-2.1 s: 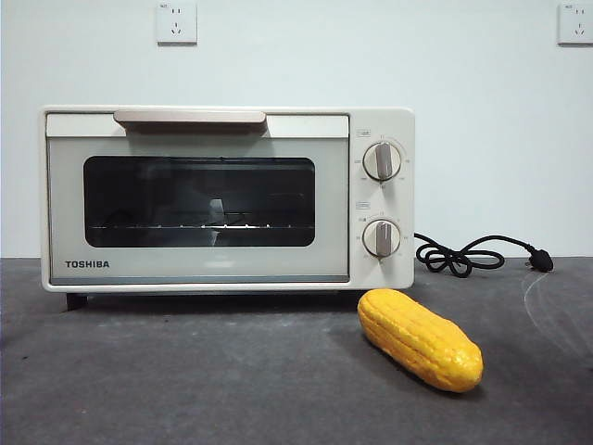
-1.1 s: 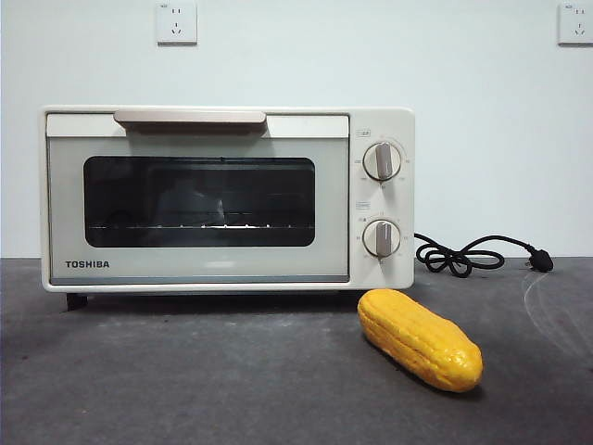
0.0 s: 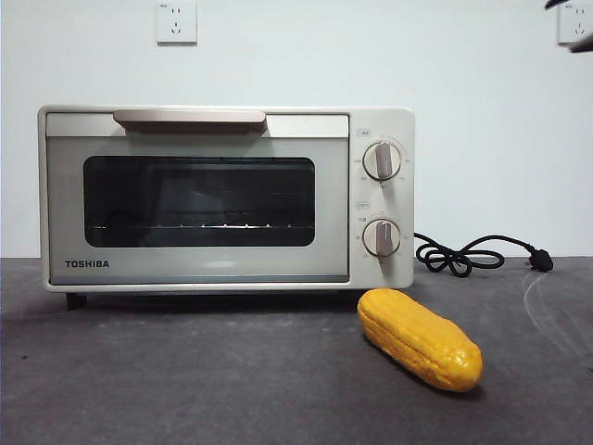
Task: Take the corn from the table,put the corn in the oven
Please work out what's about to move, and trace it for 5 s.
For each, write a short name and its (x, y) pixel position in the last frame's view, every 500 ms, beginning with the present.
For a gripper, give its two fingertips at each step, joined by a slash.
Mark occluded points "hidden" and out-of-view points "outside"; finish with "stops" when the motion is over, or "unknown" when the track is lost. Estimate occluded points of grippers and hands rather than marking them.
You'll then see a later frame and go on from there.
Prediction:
yellow corn cob: (420, 340) (420, 340) (420, 340) (420, 340) (411, 294) (390, 181) (363, 36) hidden hidden hidden hidden
toaster oven door: (197, 197) (197, 197) (197, 197) (197, 197) (197, 197) (197, 197) (197, 197) (197, 197) (195, 197) (188, 239) (181, 317)
left gripper: outside outside outside (43, 14)/(53, 10) (61, 13)/(71, 9) (96, 12)/(104, 8) (160, 68)/(166, 64) (186, 95)/(192, 92) (181, 112)/(188, 110) (158, 124)/(166, 121) (129, 138)/(137, 135)
right gripper: (546, 7)/(570, 49) (464, 73)/(504, 106) (376, 177)/(452, 213) (367, 283)/(453, 295) (355, 295)/(432, 289) (346, 198)/(402, 182) (309, 50)/(380, 39) outside outside outside outside

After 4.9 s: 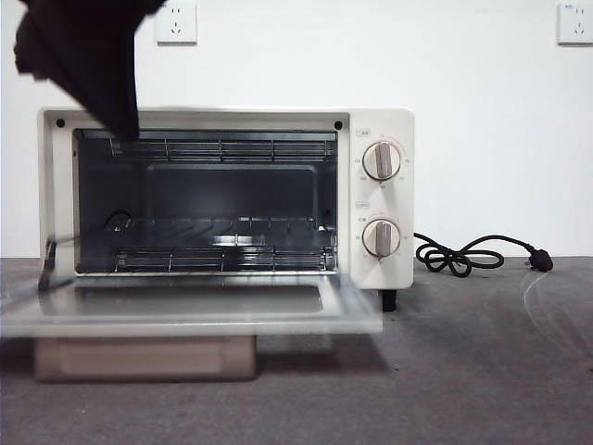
yellow corn cob: hidden hidden (169, 19) (162, 104) (173, 166) (197, 184) (213, 205) (217, 213) stops
left gripper: (129, 138)/(137, 135) outside outside outside outside outside outside outside outside (37, 12)/(44, 7) outside
right gripper: outside outside (129, 28)/(185, 25) (137, 128)/(177, 102) (162, 189)/(187, 159) (183, 203)/(206, 171) (190, 221)/(217, 177) (177, 177)/(210, 128) outside outside outside

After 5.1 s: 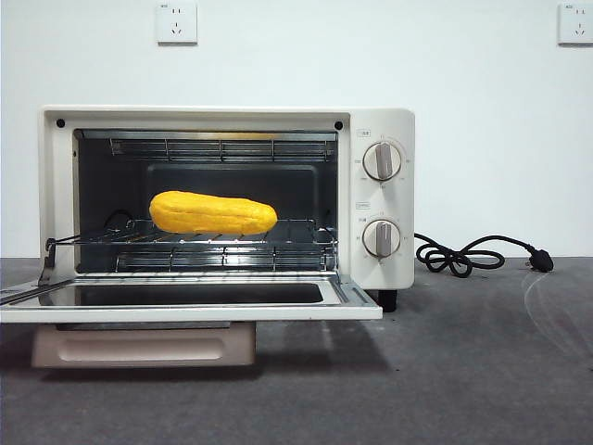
yellow corn cob: (213, 213) (213, 213) (213, 213) (213, 213) (213, 213) (214, 213) (222, 198) (230, 200) (228, 207) stops
toaster oven door: (181, 311) (181, 311) (181, 311) (181, 311) (181, 311) (182, 307) (189, 228) (196, 195) stops
left gripper: outside outside outside outside outside outside (23, 225)/(27, 220) (24, 128)/(27, 124) (21, 76)/(26, 70) outside outside

